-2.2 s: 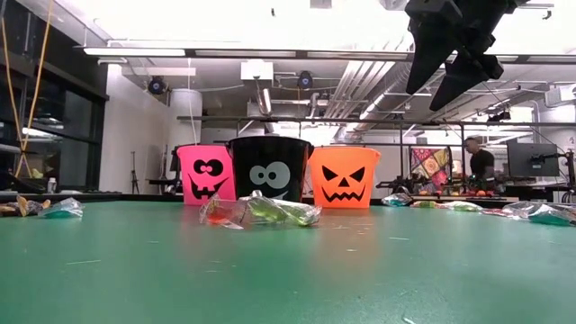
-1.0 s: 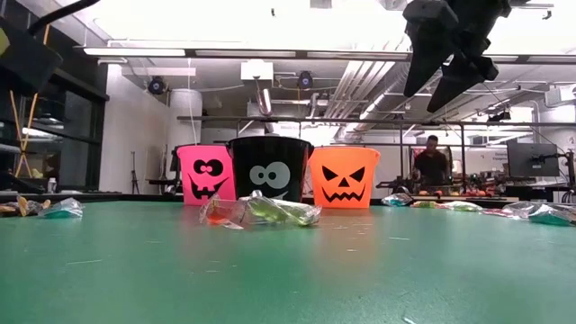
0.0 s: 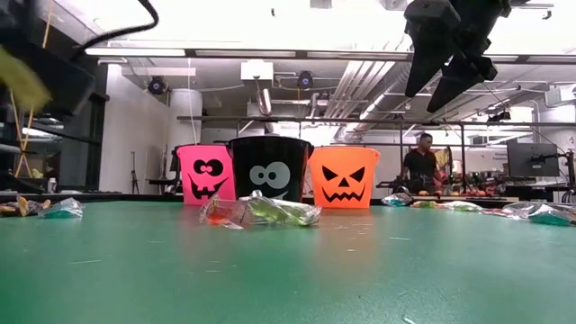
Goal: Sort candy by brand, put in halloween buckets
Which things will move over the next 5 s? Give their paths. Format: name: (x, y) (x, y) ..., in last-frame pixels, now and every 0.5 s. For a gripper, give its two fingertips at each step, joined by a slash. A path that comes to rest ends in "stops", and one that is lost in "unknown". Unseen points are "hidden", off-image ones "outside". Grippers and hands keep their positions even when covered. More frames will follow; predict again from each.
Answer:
small pink wrapped candy: hidden hidden hidden hidden hidden hidden (140, 62) (215, 89) hidden hidden hidden
robot's left gripper: outside outside outside outside outside outside (73, 52)/(74, 52) (257, 84)/(258, 83) (262, 117)/(271, 109) (239, 46)/(243, 27) (219, 64)/(226, 44)
robot's right gripper: (410, 99)/(431, 114) (409, 99)/(431, 113) (409, 99)/(429, 113) (405, 102)/(427, 115) (405, 102)/(427, 115) (405, 102)/(427, 115) (382, 85)/(405, 105) (334, 25)/(355, 55) (333, 17)/(353, 46) (337, 26)/(358, 55) (396, 123)/(423, 131)

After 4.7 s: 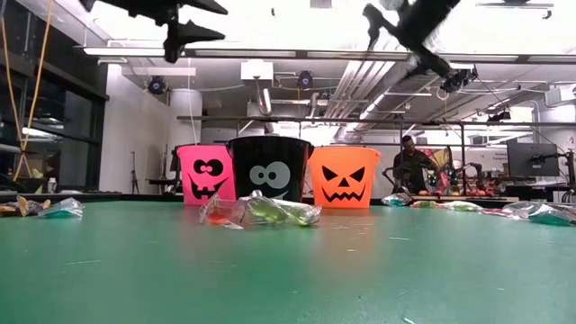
robot's left gripper: (225, 39)/(228, 18) (222, 60)/(230, 41) (223, 55)/(230, 36) (223, 56)/(230, 37) (224, 54)/(231, 35) (224, 53)/(231, 33) (222, 54)/(230, 36) (220, 42)/(225, 22) (182, 94)/(195, 74) (40, 162)/(76, 153) (30, 189)/(68, 188)
robot's right gripper: (358, 70)/(383, 90) (413, 155)/(438, 160) (422, 203)/(442, 202) (420, 205)/(429, 204) (422, 210)/(428, 209) (408, 143)/(409, 143) (300, 94)/(301, 95) (273, 105)/(280, 116) (284, 81)/(297, 104) (307, 85)/(320, 104) (309, 88)/(322, 106)

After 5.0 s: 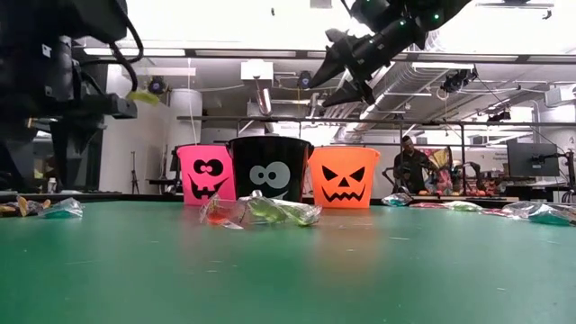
dark candy with orange wrapper ends: (33, 207) (33, 207) (51, 207) (68, 207) hidden hidden hidden hidden hidden hidden hidden
teal candy in clear wrapper: (62, 210) (59, 211) (84, 210) (108, 210) (118, 210) stops
robot's left gripper: (30, 189)/(68, 188) (37, 203)/(75, 202) (73, 192)/(108, 186) (63, 204)/(98, 201) (72, 215)/(77, 215) (156, 109)/(156, 108) (255, 117)/(257, 115) (245, 127)/(256, 119) (164, 97)/(179, 90) (162, 96)/(176, 89) (146, 108)/(160, 101)
robot's right gripper: (309, 88)/(322, 106) (310, 89)/(323, 107) (310, 89)/(323, 107) (310, 90)/(323, 107) (310, 90)/(323, 108) (307, 84)/(320, 104) (298, 61)/(309, 84) (298, 61)/(309, 84) (298, 61)/(309, 84) (349, 84)/(358, 115) (411, 110)/(415, 131)

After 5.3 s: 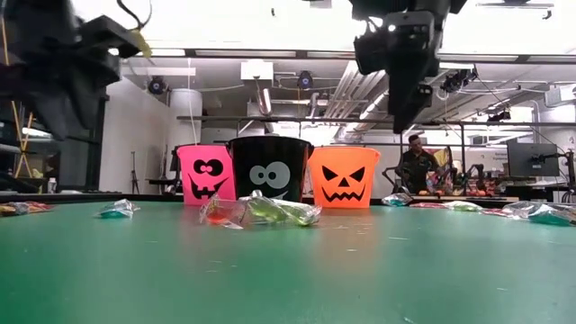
dark candy with orange wrapper ends: (15, 209) (15, 209) (21, 209) (21, 209) (21, 210) (32, 210) (39, 210) (39, 210) (40, 210) (47, 210) (49, 210)
flat red candy packet: (29, 207) (29, 207) (33, 208) (39, 208) stops
robot's left gripper: (61, 141)/(88, 132) (3, 187)/(40, 186) (5, 217)/(45, 214) (32, 214)/(44, 213) (18, 216)/(36, 215) (68, 157)/(68, 157) (74, 155)/(79, 153) (35, 201)/(60, 198) (36, 223)/(59, 225) (73, 163)/(73, 162) (57, 181)/(65, 179)
robot's right gripper: (393, 117)/(399, 135) (373, 122)/(383, 138) (362, 122)/(373, 137) (355, 119)/(366, 134) (354, 118)/(365, 134) (351, 117)/(362, 133) (348, 115)/(359, 131) stops

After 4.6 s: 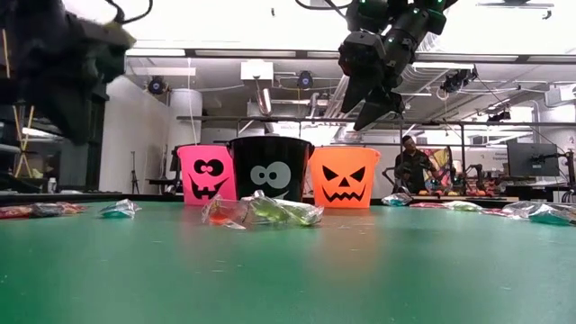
dark candy with orange wrapper ends: (49, 210) (49, 210) (58, 210) (67, 211) (58, 210) (45, 209) (50, 209) (53, 210) (31, 209) (24, 208) (24, 208)
robot's left gripper: (85, 144)/(85, 144) (65, 188)/(77, 184) (50, 203)/(71, 199) (67, 214)/(89, 210) (14, 209)/(31, 214) (49, 203)/(67, 205) (53, 214)/(71, 213) (48, 224)/(55, 225) (115, 137)/(116, 137) (73, 150)/(75, 149) (31, 189)/(36, 187)
robot's right gripper: (344, 114)/(356, 131) (344, 114)/(356, 130) (344, 114)/(356, 130) (344, 114)/(355, 130) (343, 114)/(355, 130) (343, 114)/(355, 130) (341, 113)/(354, 129) (341, 114)/(354, 130) (337, 111)/(349, 127) (335, 110)/(347, 126) (332, 109)/(345, 125)

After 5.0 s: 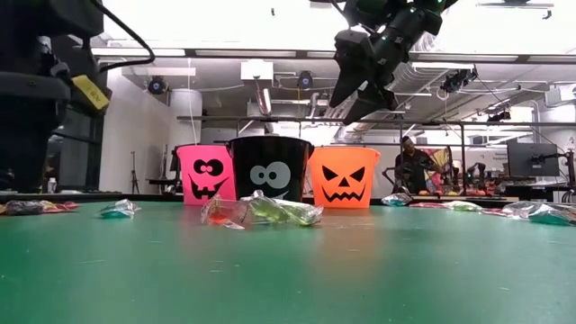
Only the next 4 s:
dark candy with orange wrapper ends: (24, 208) (27, 208) (49, 209) (71, 211) (71, 211) (71, 211) (77, 211) hidden (88, 214)
robot's left gripper: (31, 189)/(36, 187) (27, 216)/(28, 222) (43, 209)/(49, 209) (45, 205)/(46, 210) (82, 189)/(85, 189) (79, 222)/(66, 230) (82, 215)/(75, 218) (124, 129)/(124, 129) (148, 127)/(147, 127)
robot's right gripper: (332, 109)/(345, 125) (331, 111)/(347, 126) (331, 110)/(346, 126) (331, 110)/(346, 126) (331, 110)/(347, 126) (332, 112)/(347, 127) (332, 112)/(347, 127) (332, 112)/(347, 127) (336, 96)/(349, 111)

